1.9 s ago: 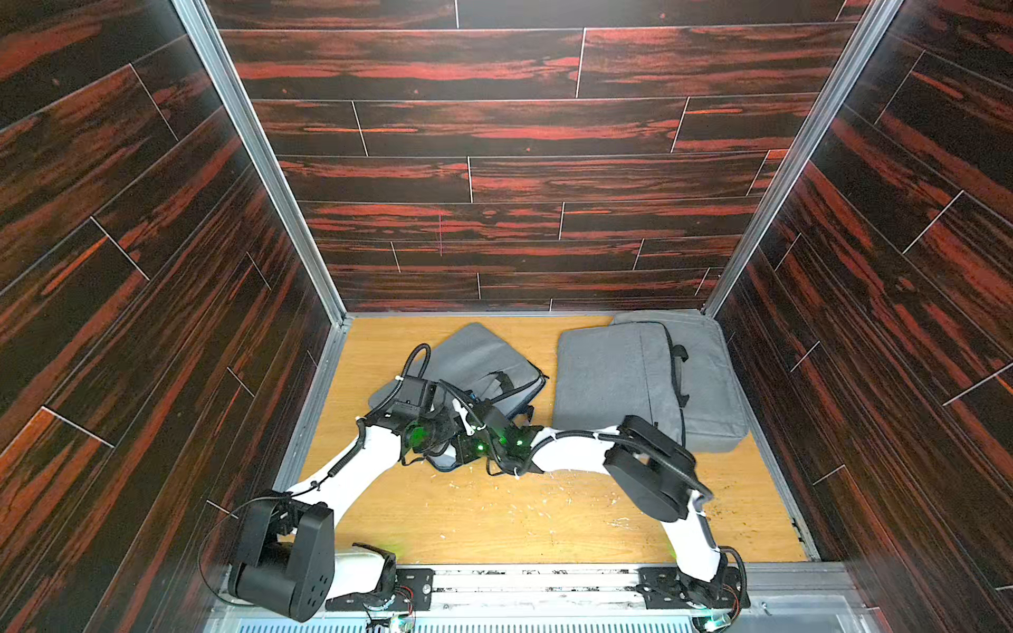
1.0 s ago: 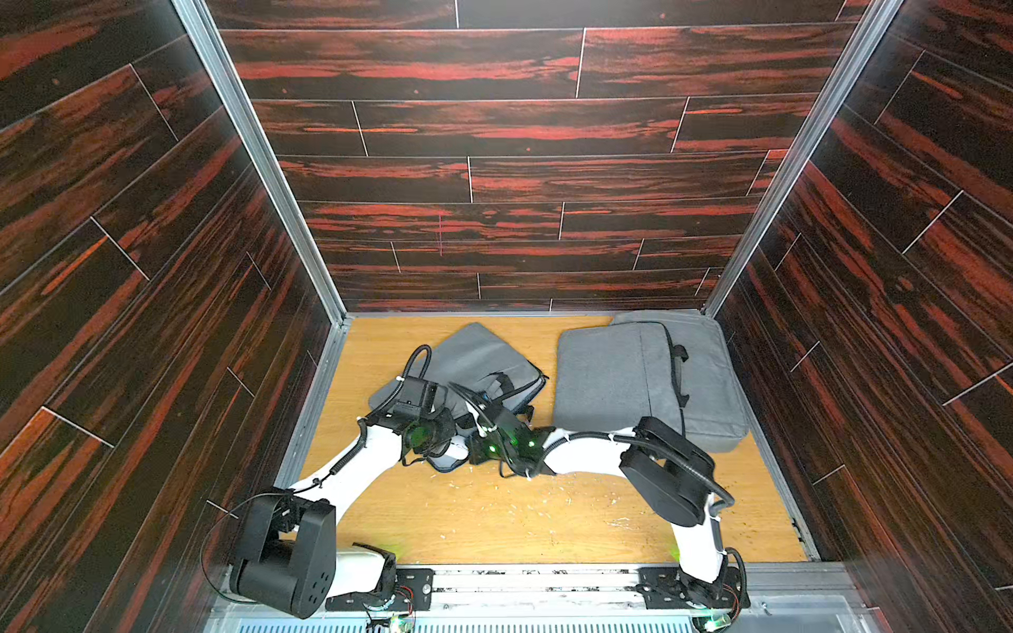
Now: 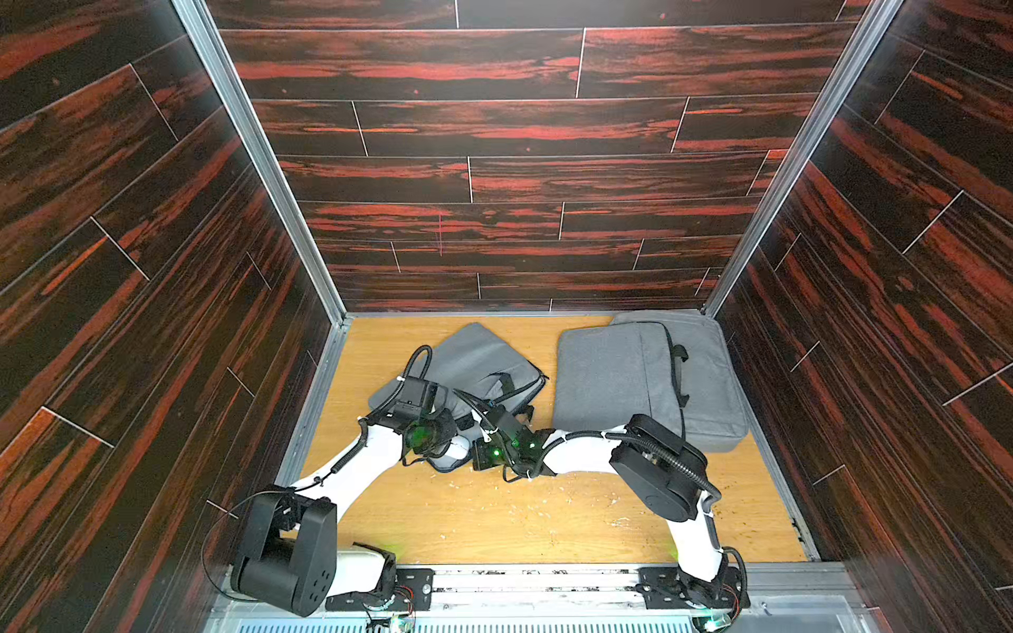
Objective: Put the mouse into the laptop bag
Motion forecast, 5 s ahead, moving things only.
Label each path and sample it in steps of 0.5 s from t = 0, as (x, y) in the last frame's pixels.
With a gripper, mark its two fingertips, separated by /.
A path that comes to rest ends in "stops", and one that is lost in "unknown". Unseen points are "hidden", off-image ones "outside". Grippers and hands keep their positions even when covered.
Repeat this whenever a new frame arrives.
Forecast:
robot's left gripper: (451, 433)/(452, 432) (451, 433)/(453, 433) (451, 434)/(453, 434) (452, 435)/(453, 434) (452, 435)/(453, 434) (451, 436)/(452, 435) (433, 454)/(456, 442) (424, 478)/(452, 459) (430, 474)/(457, 454) (394, 449)/(419, 428) (392, 413)/(419, 393)
robot's right gripper: (470, 453)/(470, 453) (449, 449)/(449, 449) (473, 459)/(473, 459) (462, 448)/(462, 448) (468, 448)/(468, 448) (452, 446)/(452, 446) (520, 421)/(536, 418) (520, 348)/(542, 346) (520, 368)/(536, 366) (527, 393)/(530, 393) (511, 442)/(518, 442)

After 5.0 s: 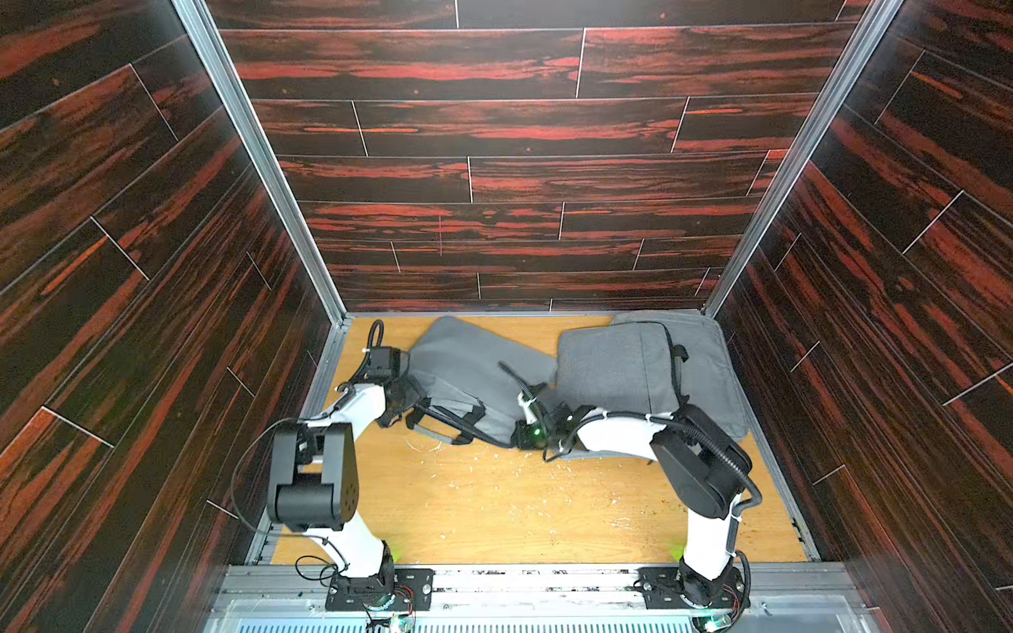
grey laptop bag with handles: (473, 378) (473, 378) (473, 378) (473, 378) (473, 378) (473, 378) (473, 377) (473, 375) (483, 369) stops
robot's left gripper: (392, 413)/(419, 393) (386, 408)/(415, 387) (451, 460)/(479, 452) (490, 456)/(513, 457) (505, 453)/(513, 454) (511, 454)/(512, 454) (510, 454)/(510, 454) (503, 446)/(504, 446) (485, 434)/(486, 434) (449, 464)/(450, 464) (481, 434)/(504, 430)
robot's right gripper: (511, 442)/(518, 442) (514, 447)/(528, 447) (515, 442)/(530, 442) (520, 432)/(534, 434) (519, 429)/(533, 432) (515, 429)/(528, 432) (515, 434)/(516, 434) (526, 428)/(527, 428) (535, 411)/(536, 411) (566, 379)/(566, 379) (534, 403)/(539, 404)

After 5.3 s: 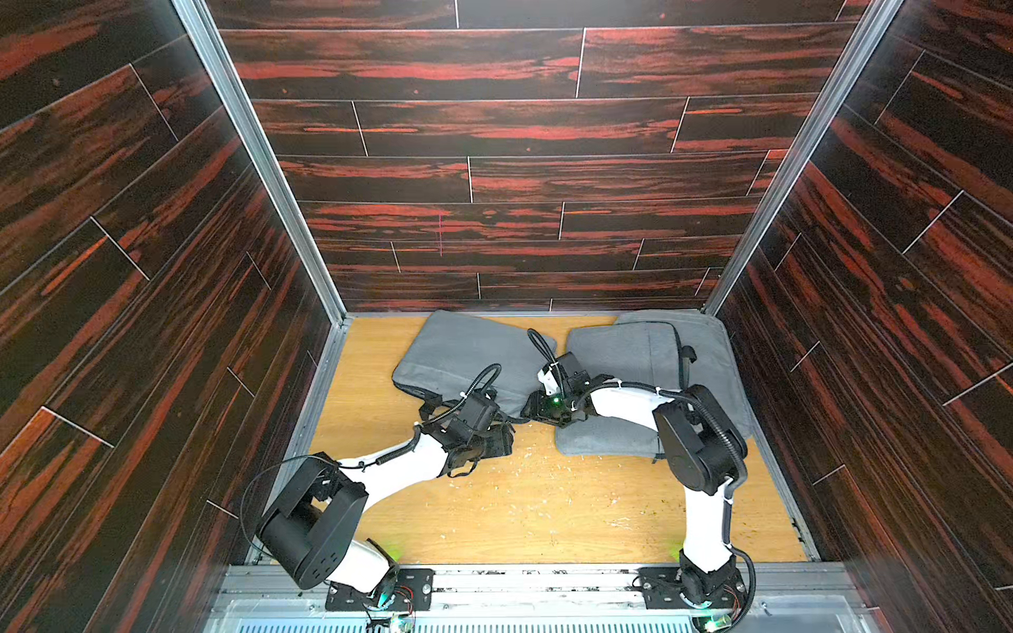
robot's left gripper: (487, 443)/(512, 439) (502, 445)/(526, 443) (507, 434)/(519, 434) (501, 434)/(502, 434) (479, 440)/(496, 438) (514, 430)/(536, 432) (522, 423)/(534, 425) (528, 421)/(529, 421) (496, 425)/(497, 425) (448, 428)/(449, 428) (425, 443)/(426, 442)
robot's right gripper: (521, 415)/(537, 419) (525, 415)/(526, 415) (525, 416)/(526, 416) (532, 413)/(532, 413) (545, 407)/(546, 407) (542, 409)/(542, 409) (540, 409)/(541, 409) (540, 409)/(541, 409) (542, 405)/(542, 405) (554, 397)/(554, 397) (550, 371)/(555, 374)

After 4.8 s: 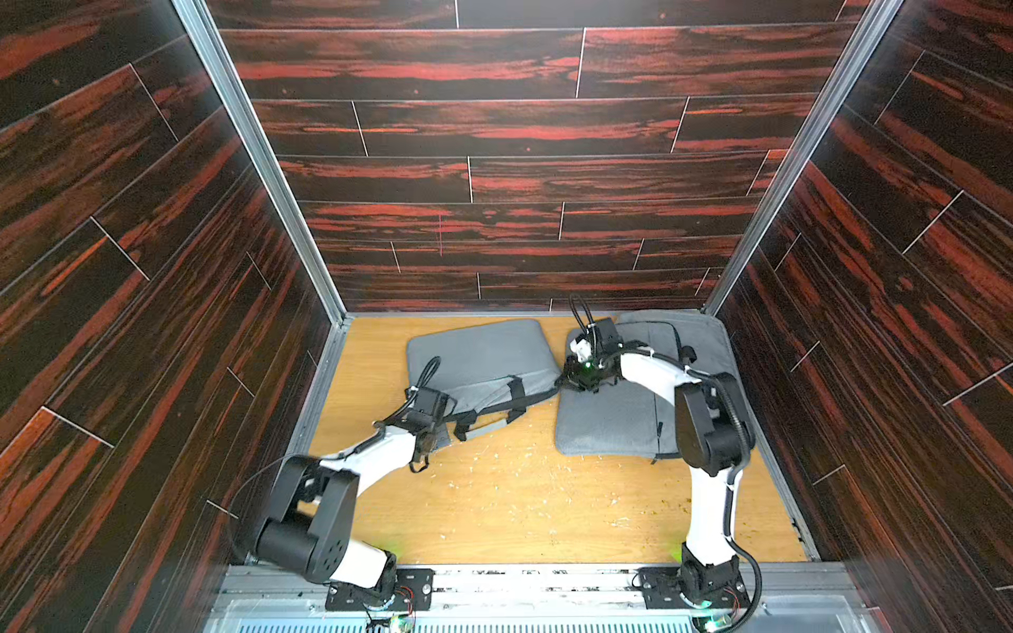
grey laptop bag with handles: (483, 369) (469, 373) (471, 373) (473, 375) (473, 377) (461, 380) (475, 369) (472, 370) (456, 378) stops
robot's left gripper: (427, 437)/(428, 437) (429, 447)/(430, 446) (437, 448)/(438, 448) (455, 454)/(456, 453) (466, 458)/(467, 458) (467, 463)/(468, 463) (453, 446)/(454, 446) (452, 454)/(453, 454) (468, 469)/(469, 468) (496, 459)/(497, 458) (496, 460)/(497, 460)
robot's right gripper: (557, 383)/(558, 383) (537, 365)/(551, 370) (517, 414)/(537, 417) (491, 422)/(510, 426) (497, 405)/(514, 410) (508, 404)/(508, 404) (518, 392)/(522, 393) (521, 408)/(531, 411) (512, 392)/(513, 392) (525, 406)/(538, 410) (498, 423)/(511, 429)

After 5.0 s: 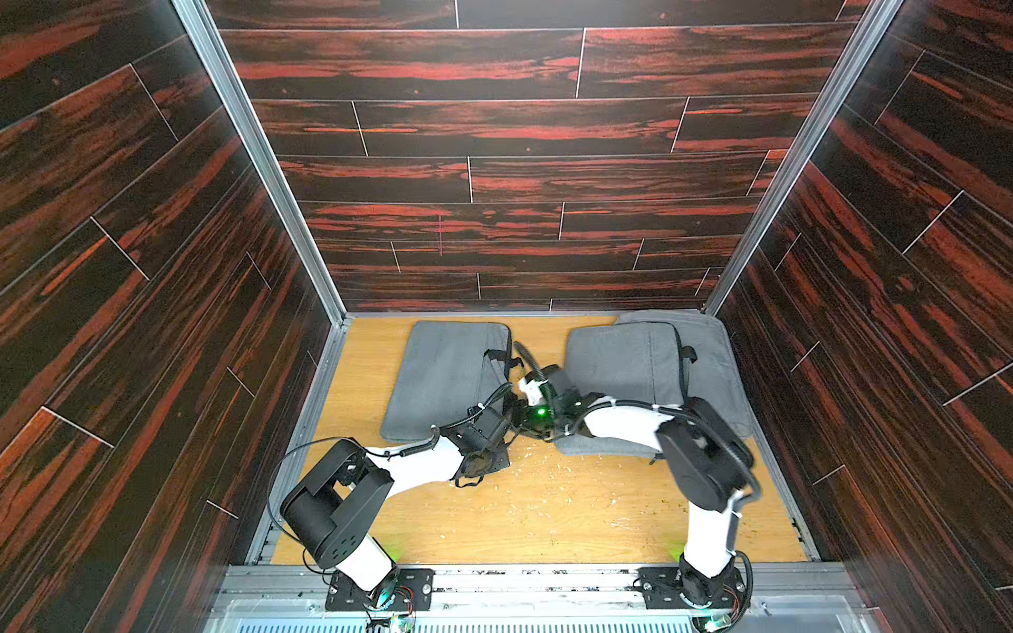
grey laptop bag with handles: (449, 381) (449, 381) (460, 376) (477, 373) (481, 372) (481, 372) (468, 374) (431, 384) (413, 385) stops
robot's left gripper: (496, 460)/(497, 460) (496, 460)/(497, 460) (483, 450)/(484, 450) (431, 462)/(442, 454) (409, 404)/(434, 389) (414, 405)/(444, 389) (407, 417)/(433, 399) (375, 424)/(403, 396) (381, 411)/(410, 383) (478, 402)/(512, 390) (536, 406)/(569, 401)
robot's right gripper: (498, 423)/(511, 429) (495, 429)/(496, 429) (511, 422)/(511, 422) (529, 412)/(535, 416) (534, 387)/(546, 392) (532, 376)/(545, 379) (517, 376)/(517, 377) (482, 389)/(483, 390) (473, 398)/(484, 400) (618, 375)/(640, 384) (671, 385)/(693, 399)

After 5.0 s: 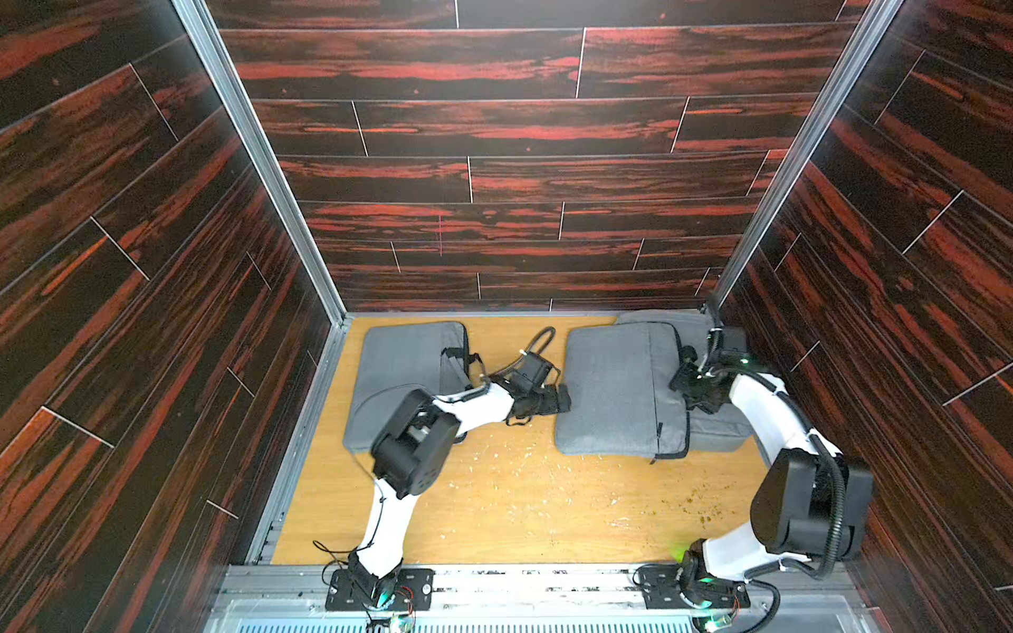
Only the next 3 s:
flat grey laptop sleeve: (622, 389) (619, 388) (556, 386) (548, 391) stops
robot's left gripper: (536, 406)/(569, 401) (564, 400)/(569, 398) (504, 403)/(506, 402) (475, 407)/(506, 394) (386, 388)/(429, 377) (356, 420)/(395, 408) (358, 407)/(396, 395)
robot's right gripper: (671, 385)/(693, 399) (666, 385)/(666, 385) (599, 372)/(599, 372) (582, 384)/(611, 396) (627, 377)/(666, 381) (645, 396)/(685, 400) (660, 393)/(698, 400)

